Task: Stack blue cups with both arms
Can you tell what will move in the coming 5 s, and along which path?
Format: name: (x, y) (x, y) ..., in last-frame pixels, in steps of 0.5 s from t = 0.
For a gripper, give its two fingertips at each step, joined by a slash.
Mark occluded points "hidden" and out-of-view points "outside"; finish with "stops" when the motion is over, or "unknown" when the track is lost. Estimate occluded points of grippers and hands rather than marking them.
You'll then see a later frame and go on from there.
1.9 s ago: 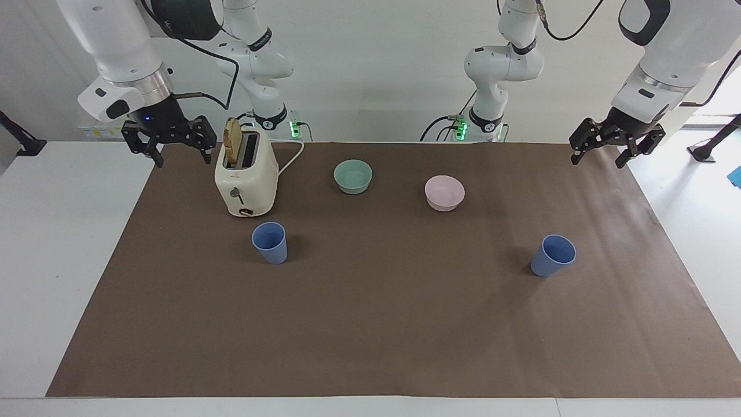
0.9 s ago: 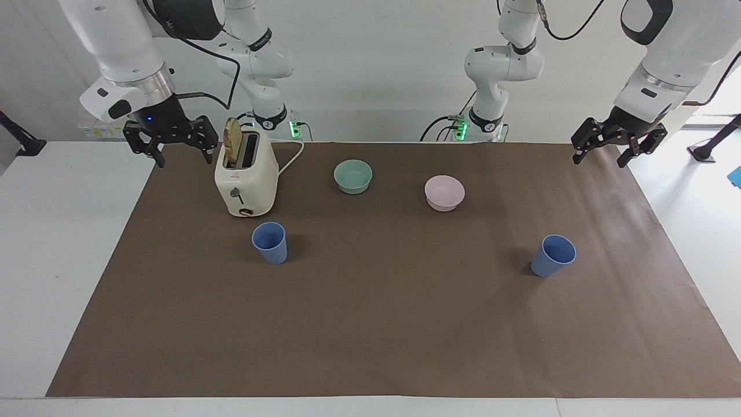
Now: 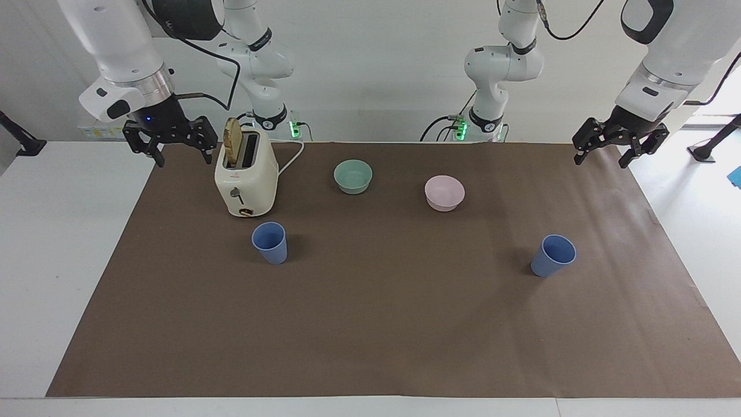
right gripper: (578, 164)/(622, 167) (579, 164)/(624, 167) (581, 164)/(625, 167) (585, 164)/(630, 167) (589, 172)/(634, 175) (595, 201)/(638, 203) (582, 235)/(622, 236) (567, 245)/(603, 248) (558, 248)/(587, 251) (559, 247)/(574, 248) (557, 244)/(563, 245)

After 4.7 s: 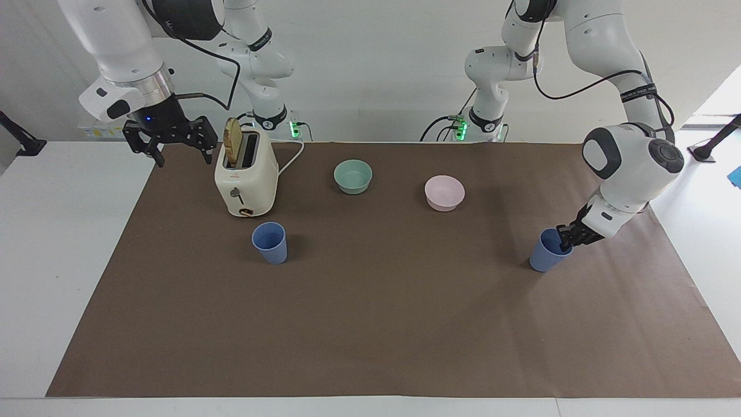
blue cup: (551, 250) (542, 244) (498, 240) (442, 237) (412, 236) stops
left gripper: (162, 167)/(210, 163) (162, 167)/(210, 163) (162, 167)/(210, 163) (161, 167)/(209, 163) (160, 167)/(208, 163) (160, 167)/(207, 163) (168, 181)/(214, 178) (195, 210)/(237, 206) (224, 236)/(260, 231) (239, 244)/(267, 239) (256, 242)/(266, 240)
right gripper: (562, 247)/(567, 248) (553, 242)/(559, 243) (509, 236)/(515, 237) (451, 232)/(457, 233) (419, 229)/(425, 230) (408, 231)/(428, 230) (429, 227)/(464, 224) (488, 214)/(526, 214) (542, 200)/(584, 203) (572, 178)/(616, 181) (576, 170)/(620, 172)

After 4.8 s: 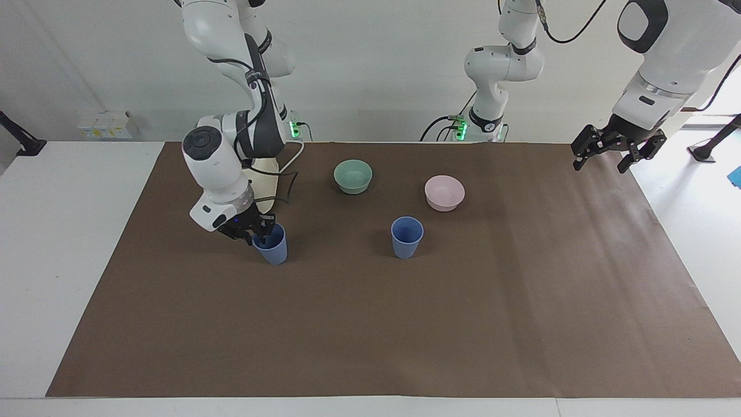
blue cup: (270, 242) (284, 238) (301, 229) (368, 203) (401, 203) (407, 209) (410, 215) (408, 227) (408, 233) stops
left gripper: (250, 244)/(262, 242) (265, 238)/(273, 236) (283, 228)/(289, 226) (349, 199)/(355, 197) (383, 198)/(389, 196) (389, 204)/(395, 202) (393, 211)/(399, 208) (389, 216)/(401, 216) (371, 213)/(401, 216) (311, 194)/(353, 199) (234, 167)/(281, 172)

